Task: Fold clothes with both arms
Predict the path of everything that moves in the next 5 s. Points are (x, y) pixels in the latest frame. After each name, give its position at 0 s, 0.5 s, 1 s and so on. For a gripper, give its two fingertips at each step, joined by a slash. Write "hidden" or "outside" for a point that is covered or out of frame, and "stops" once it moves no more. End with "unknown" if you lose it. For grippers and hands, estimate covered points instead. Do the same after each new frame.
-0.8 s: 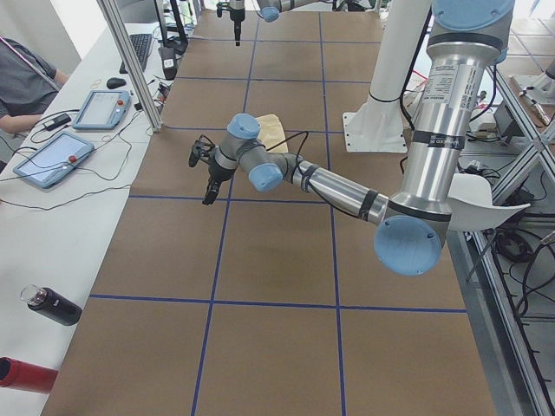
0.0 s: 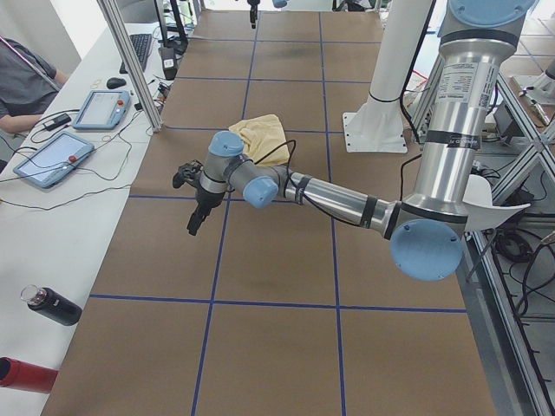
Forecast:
robot's left gripper: (193, 234)/(206, 216) (205, 269)/(222, 248) (215, 292)/(233, 267) (225, 306)/(242, 280) (228, 308)/(244, 281) (228, 308)/(245, 281) (228, 309)/(245, 282) (229, 310)/(243, 282) (231, 306)/(245, 277) (237, 302)/(248, 273) (243, 304)/(252, 274)
robot's right gripper: (254, 28)/(256, 20) (262, 21)/(265, 15) (272, 17)/(273, 10) (280, 13)/(280, 7) (285, 5)/outside stops

